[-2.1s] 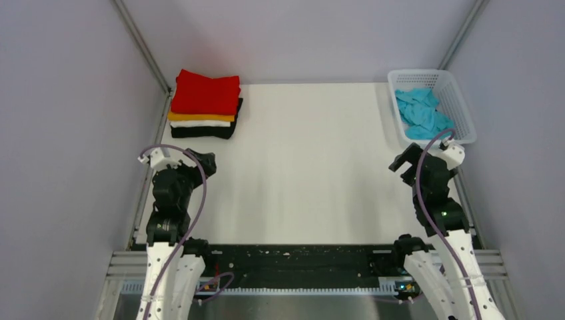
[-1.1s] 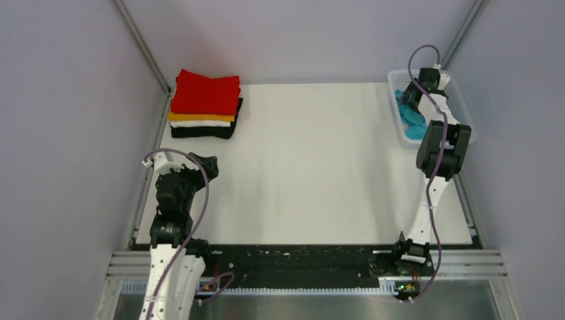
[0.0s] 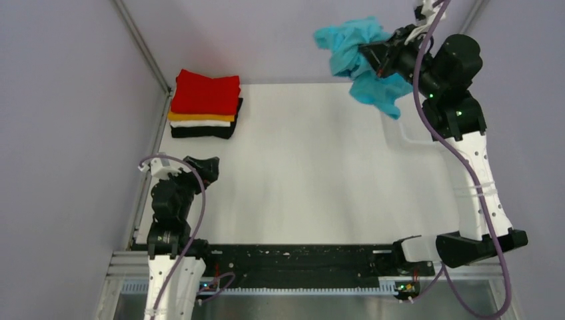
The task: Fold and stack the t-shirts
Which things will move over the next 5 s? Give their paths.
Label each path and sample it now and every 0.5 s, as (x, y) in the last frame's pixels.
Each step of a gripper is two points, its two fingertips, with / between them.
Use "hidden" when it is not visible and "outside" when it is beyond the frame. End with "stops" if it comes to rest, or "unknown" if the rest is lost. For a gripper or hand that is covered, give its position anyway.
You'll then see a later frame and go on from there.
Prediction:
turquoise t-shirt: (365, 65) (311, 158) (311, 161) (311, 161) (313, 161) (311, 163) (305, 157) (299, 141) (295, 123) (290, 106) (297, 124)
robot's left gripper: (200, 170)/(216, 158) (200, 177)/(216, 162) (238, 184)/(254, 171) (258, 167)/(269, 158) (271, 164)/(271, 164) (266, 166)/(266, 166) (248, 156)/(248, 156) (201, 129)/(201, 129) (142, 114)/(142, 114) (178, 55)/(178, 55) (175, 91)/(175, 91)
robot's right gripper: (362, 45)/(363, 44) (342, 129)/(368, 127) (318, 149)/(337, 136) (282, 139)/(293, 124) (283, 144)/(290, 132) (282, 141)/(282, 141) (320, 111)/(320, 111) (399, 79)/(400, 79) (488, 72)/(488, 72) (383, 45)/(383, 45) (392, 75)/(392, 75)

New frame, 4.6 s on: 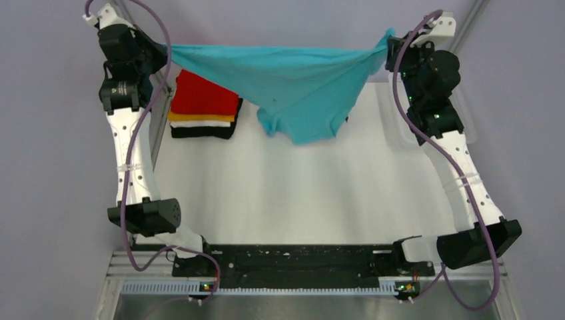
turquoise t-shirt: (291, 82) (299, 139) (302, 169) (302, 171) (302, 171) (305, 174) (316, 185) (325, 192) stops
robot's left gripper: (164, 47)/(164, 47) (188, 134)/(188, 134) (209, 198)/(209, 198) (205, 196)/(205, 196) (194, 194)/(209, 173) (243, 189)/(261, 176) (268, 163)/(286, 152) (243, 163)/(265, 153) (220, 157)/(237, 149) (237, 153)/(237, 153) (234, 156)/(234, 156)
robot's right gripper: (389, 37)/(389, 37) (388, 114)/(388, 114) (367, 197)/(378, 203) (366, 161)/(388, 173) (322, 133)/(344, 136) (327, 151)/(347, 157) (331, 202)/(350, 211) (346, 160)/(370, 170) (352, 143)/(375, 151) (353, 140)/(375, 148) (353, 131)/(371, 136)

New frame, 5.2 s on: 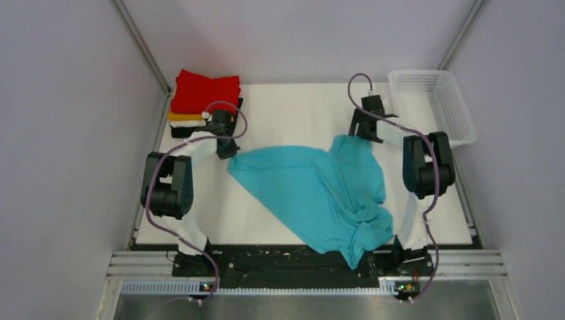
turquoise t-shirt: (325, 192) (325, 192) (318, 159) (309, 124) (319, 164) (304, 187) (309, 183) (310, 180) (308, 177) (305, 173) (305, 173)
robot's left gripper: (233, 155)/(233, 155) (235, 151)/(235, 151) (217, 115)/(217, 115) (145, 92)/(145, 92) (123, 111)/(123, 111) (195, 106)/(195, 106) (236, 120)/(236, 120) (235, 113)/(250, 106) (231, 100)/(252, 91) (231, 107)/(253, 99) (234, 140)/(255, 132)
robot's right gripper: (354, 135)/(372, 139) (361, 139)/(361, 139) (378, 96)/(378, 96) (443, 47)/(443, 47) (487, 59)/(488, 58) (404, 75)/(404, 75) (366, 104)/(366, 104) (355, 98)/(369, 98) (356, 83)/(381, 86) (349, 110)/(372, 112) (343, 136)/(364, 142)

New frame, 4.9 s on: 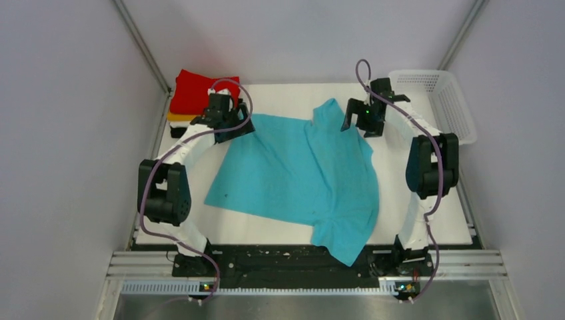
turquoise t-shirt: (305, 173) (305, 173) (308, 178) (309, 179) (309, 179) (313, 167) (315, 162) stops
robot's left gripper: (232, 137)/(254, 129) (235, 158)/(255, 148) (226, 177)/(244, 163) (225, 157)/(243, 143) (249, 153)/(269, 144) (257, 137)/(276, 128) (254, 139)/(273, 130) (215, 191)/(236, 177) (218, 207)/(225, 200) (230, 197)/(234, 193) (228, 205)/(235, 200)
robot's right gripper: (342, 130)/(364, 136) (341, 138)/(361, 145) (361, 144)/(382, 154) (353, 131)/(377, 137) (350, 154)/(374, 160) (355, 136)/(377, 143) (352, 130)/(375, 135) (340, 177)/(367, 178) (344, 197)/(370, 200) (349, 200)/(376, 202) (352, 201)/(379, 203)

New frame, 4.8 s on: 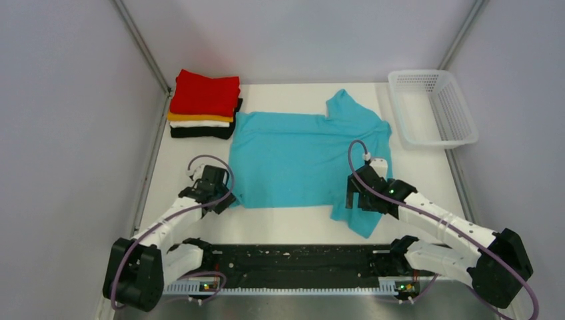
robot's left gripper: (227, 206)/(234, 200) (235, 201)/(236, 201) (232, 205)/(232, 205) (223, 206)/(223, 206) (217, 206)/(217, 206) (216, 209)/(216, 209) (218, 210)/(218, 210) (220, 186)/(220, 186) (219, 176)/(219, 176) (220, 171)/(220, 171) (221, 170)/(221, 170)
robot's right gripper: (351, 201)/(378, 203) (353, 199)/(380, 201) (349, 203)/(377, 204) (353, 231)/(377, 234) (359, 232)/(366, 233) (363, 246)/(364, 246) (361, 237)/(362, 237) (358, 189)/(358, 189) (362, 168)/(362, 168) (359, 159)/(359, 159) (355, 154)/(356, 154)

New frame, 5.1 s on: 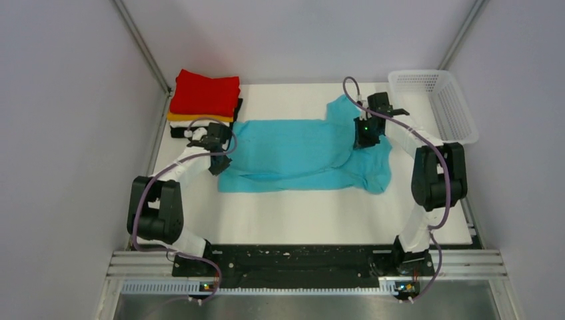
turquoise t-shirt: (310, 153) (310, 153) (310, 153) (310, 153) (310, 153) (310, 153) (310, 161) (310, 176) (309, 185) stops
robot's left gripper: (219, 171)/(222, 169) (209, 162)/(229, 146) (217, 178)/(237, 164) (216, 178)/(237, 163) (235, 178)/(255, 166) (242, 178)/(262, 167) (236, 189)/(256, 177) (235, 210)/(255, 198) (229, 219)/(249, 206) (216, 176)/(238, 162) (215, 149)/(231, 137)
robot's right gripper: (354, 148)/(357, 148) (343, 140)/(364, 145) (330, 161)/(351, 166) (314, 127)/(334, 134) (340, 166)/(363, 170) (351, 172)/(373, 182) (358, 181)/(380, 192) (362, 197)/(381, 212) (366, 207)/(385, 224) (367, 164)/(389, 178) (350, 138)/(372, 148)

